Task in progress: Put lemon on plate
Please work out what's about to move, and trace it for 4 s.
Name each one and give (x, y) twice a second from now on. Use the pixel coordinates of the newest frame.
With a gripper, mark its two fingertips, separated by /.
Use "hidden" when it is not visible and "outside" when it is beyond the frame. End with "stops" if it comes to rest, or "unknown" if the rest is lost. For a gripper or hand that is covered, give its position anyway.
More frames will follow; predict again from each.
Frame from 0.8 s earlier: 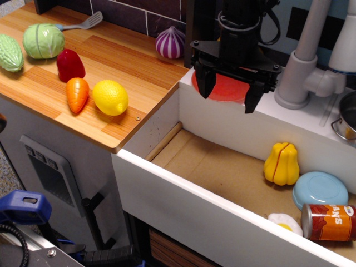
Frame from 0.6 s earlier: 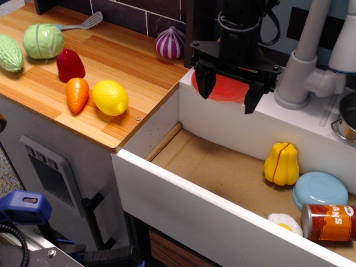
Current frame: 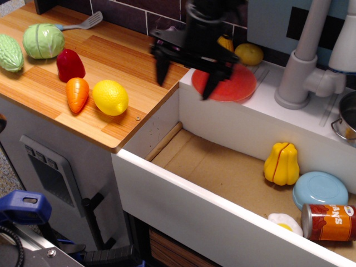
yellow lemon: (110, 97) (110, 97) (110, 97) (110, 97) (111, 100) (116, 96) (137, 89) (180, 76) (223, 64)
black robot gripper: (160, 85)/(204, 100) (115, 76)/(160, 88) (95, 82)/(139, 91) (89, 88)/(130, 96) (90, 99)/(131, 107) (99, 94)/(135, 105) (123, 86)/(153, 100) (171, 74)/(193, 91) (218, 62)/(233, 82)

